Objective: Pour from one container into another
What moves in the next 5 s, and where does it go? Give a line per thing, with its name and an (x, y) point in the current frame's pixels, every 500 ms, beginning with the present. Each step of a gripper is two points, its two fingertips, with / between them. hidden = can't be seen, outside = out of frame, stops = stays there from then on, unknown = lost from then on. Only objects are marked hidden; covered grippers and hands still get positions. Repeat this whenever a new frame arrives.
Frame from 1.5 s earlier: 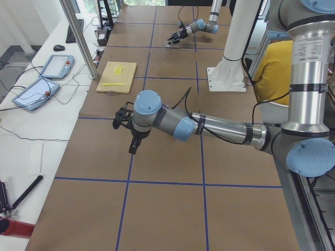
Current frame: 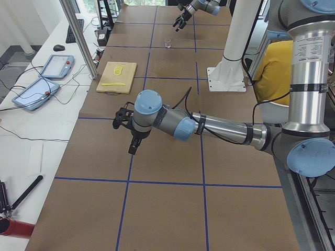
robot's left gripper: (133, 153)/(141, 136) (138, 164)/(144, 147) (138, 168)/(144, 150) (139, 167)/(145, 150) (147, 172)/(151, 154) (163, 183)/(166, 164) (161, 184)/(167, 165) (157, 183)/(163, 164) (155, 180)/(159, 161) (154, 174)/(156, 156) (153, 173)/(156, 155)
robot's right gripper: (174, 30)/(172, 26) (167, 17)/(165, 12) (167, 7)/(166, 3) (171, 7)/(170, 3) (171, 7)/(171, 3) (172, 7)/(171, 4) (172, 9)/(172, 5) (172, 10)/(171, 6) (171, 11)/(170, 8) stops

